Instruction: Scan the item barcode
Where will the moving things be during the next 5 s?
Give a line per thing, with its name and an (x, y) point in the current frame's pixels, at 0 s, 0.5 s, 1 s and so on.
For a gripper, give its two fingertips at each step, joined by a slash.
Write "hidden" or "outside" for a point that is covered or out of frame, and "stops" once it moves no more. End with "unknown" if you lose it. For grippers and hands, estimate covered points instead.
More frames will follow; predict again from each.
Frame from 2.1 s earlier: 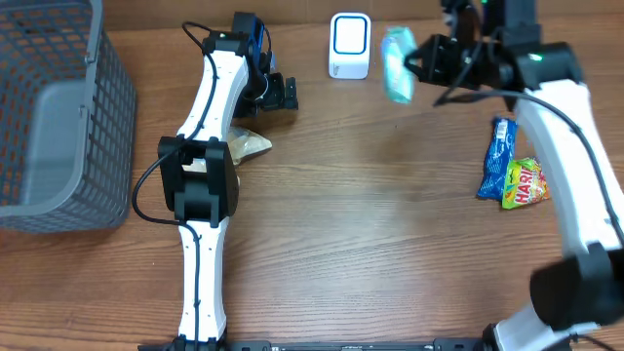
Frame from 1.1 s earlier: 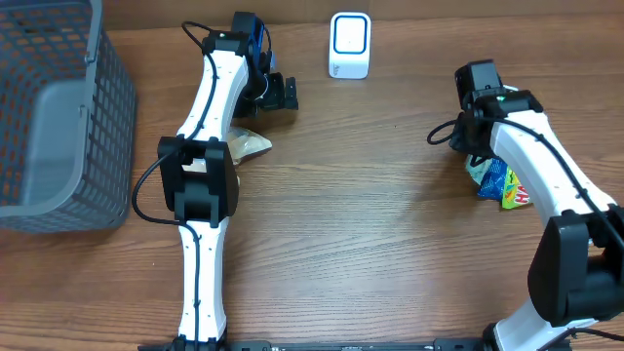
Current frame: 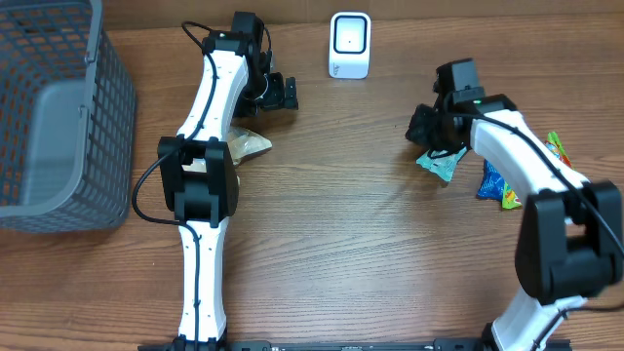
teal snack packet: (445, 154) (448, 156) (456, 153) stops
beige and brown snack pouch: (218, 160) (218, 160) (218, 160) (218, 160) (218, 160) (224, 159) (258, 155) (307, 164) stops
robot's left gripper: (256, 114)/(295, 106) (257, 116)/(295, 109) (233, 57)/(280, 53) (193, 72)/(251, 68) (171, 122)/(222, 118) (188, 162)/(227, 160) (251, 157)/(258, 158) (293, 169)/(304, 168) (272, 113)/(304, 113) (291, 132)/(325, 142) (309, 155)/(322, 160)
robot's right gripper: (413, 138)/(417, 140) (429, 159)/(433, 160) (415, 128)/(429, 132) (400, 117)/(420, 124) (399, 115)/(421, 123) (397, 114)/(422, 122) (398, 115)/(422, 123) (391, 124)/(414, 132) (368, 129)/(391, 138) (412, 120)/(438, 133) (415, 121)/(442, 133)

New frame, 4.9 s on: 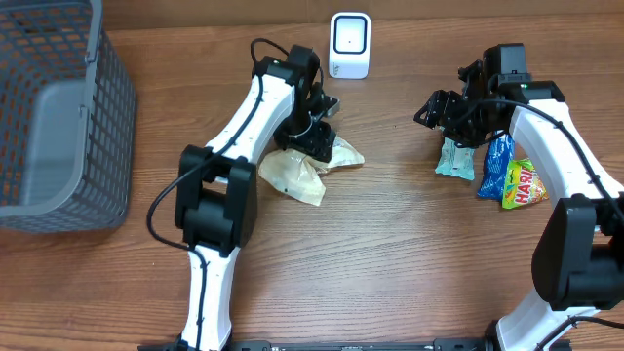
beige and brown snack pouch: (309, 165) (316, 169) (323, 138) (325, 131) (326, 129) (324, 143) (324, 158) (324, 164) (324, 164) (326, 171) (327, 176)
robot's left gripper: (304, 151)/(326, 159) (322, 159)/(322, 159) (331, 125)/(331, 125) (333, 117)/(333, 117) (333, 117)/(333, 117) (327, 143)/(327, 143) (307, 150)/(321, 147) (216, 87)/(236, 77) (198, 91)/(220, 81) (195, 90)/(220, 79) (191, 91)/(223, 78)
robot's right gripper: (415, 121)/(442, 133) (415, 122)/(443, 134) (413, 123)/(440, 134) (384, 126)/(406, 136) (373, 127)/(392, 136) (376, 128)/(398, 136) (382, 129)/(405, 137) (328, 127)/(363, 123) (288, 169)/(325, 153) (303, 182)/(333, 166) (328, 177)/(331, 176)

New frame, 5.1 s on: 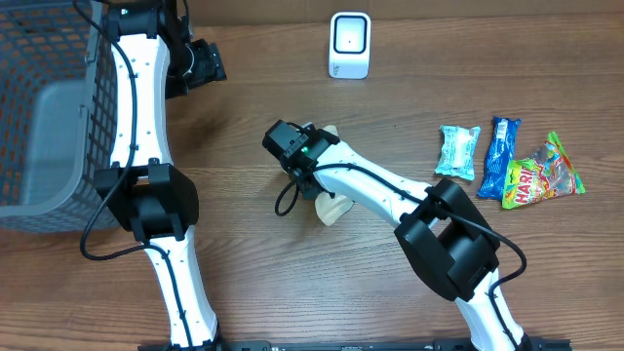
beige and brown snack pouch: (328, 176) (300, 174) (314, 175) (297, 204) (295, 206) (297, 208) (297, 213) (316, 186) (346, 152) (356, 167) (360, 165)
robot's left gripper: (189, 92)/(222, 78) (186, 95)/(222, 80) (187, 96)/(223, 81) (187, 96)/(223, 81) (167, 95)/(203, 78) (142, 103)/(178, 84) (142, 104)/(178, 84) (153, 101)/(189, 85) (174, 100)/(213, 86) (196, 96)/(235, 85) (196, 97)/(236, 85)
robot's right gripper: (326, 178)/(328, 177) (300, 174)/(302, 174) (313, 176)/(318, 175) (325, 166)/(341, 162) (266, 177)/(292, 158) (273, 203)/(293, 173) (288, 188)/(290, 185) (287, 165)/(291, 163) (326, 135)/(326, 136) (337, 148)/(342, 151) (350, 150)/(367, 155)

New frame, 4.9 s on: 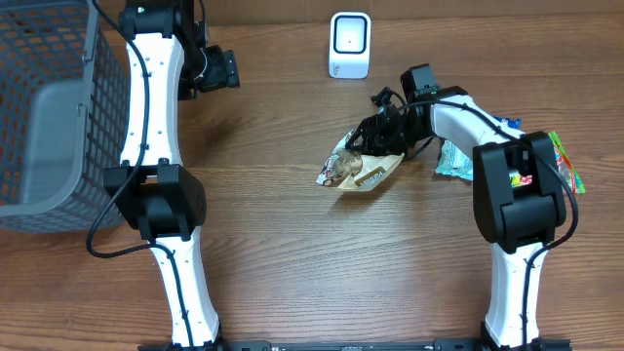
beige and brown snack pouch: (360, 162) (362, 176) (363, 177) (363, 177) (363, 177) (364, 177) (367, 173) (353, 151) (355, 129) (357, 106) (363, 122)
robot's right gripper: (348, 150)/(364, 156) (361, 142)/(394, 147) (363, 126)/(396, 128) (364, 160)/(396, 153) (349, 177)/(379, 166) (348, 183)/(376, 175) (362, 175)/(365, 174) (348, 153)/(351, 153) (348, 111)/(350, 109) (351, 109)/(354, 106) (352, 120)/(357, 118)

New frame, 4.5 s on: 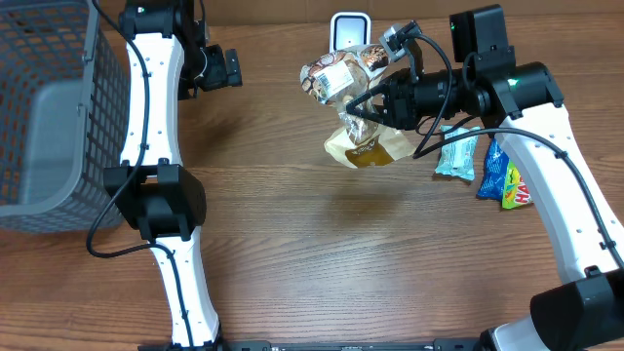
beige and brown snack pouch: (357, 106) (363, 122) (368, 135) (368, 136) (350, 158) (344, 165) (344, 165) (344, 165) (345, 164) (350, 165) (368, 160)
robot's right gripper: (351, 109)/(354, 106) (352, 120)/(357, 118) (372, 132)/(378, 129) (384, 139)/(388, 136) (331, 188)/(354, 161) (328, 162)/(368, 143) (365, 138)/(394, 137) (349, 135)/(367, 128) (342, 144)/(356, 140) (351, 149)/(351, 149) (374, 137)/(374, 137)

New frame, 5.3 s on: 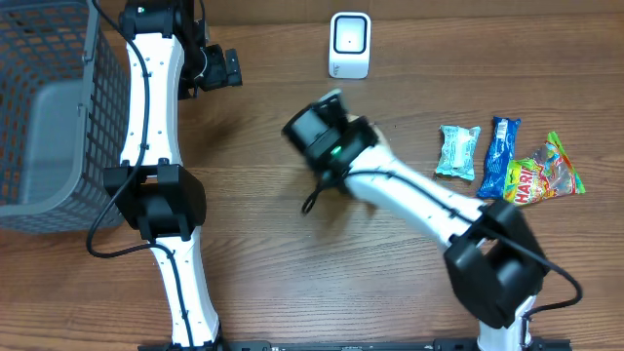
beige and brown snack pouch: (357, 146) (341, 174) (333, 193) (334, 197) (331, 199) (322, 203) (320, 204) (305, 212) stops
robot's right gripper: (363, 136)/(363, 136) (329, 175)/(329, 175) (336, 165)/(365, 149) (370, 156)/(405, 163) (356, 185)/(381, 191) (333, 199)/(347, 204) (334, 199)/(337, 200) (318, 211)/(338, 219) (316, 218)/(316, 218) (307, 210)/(337, 211) (309, 228)/(321, 229)

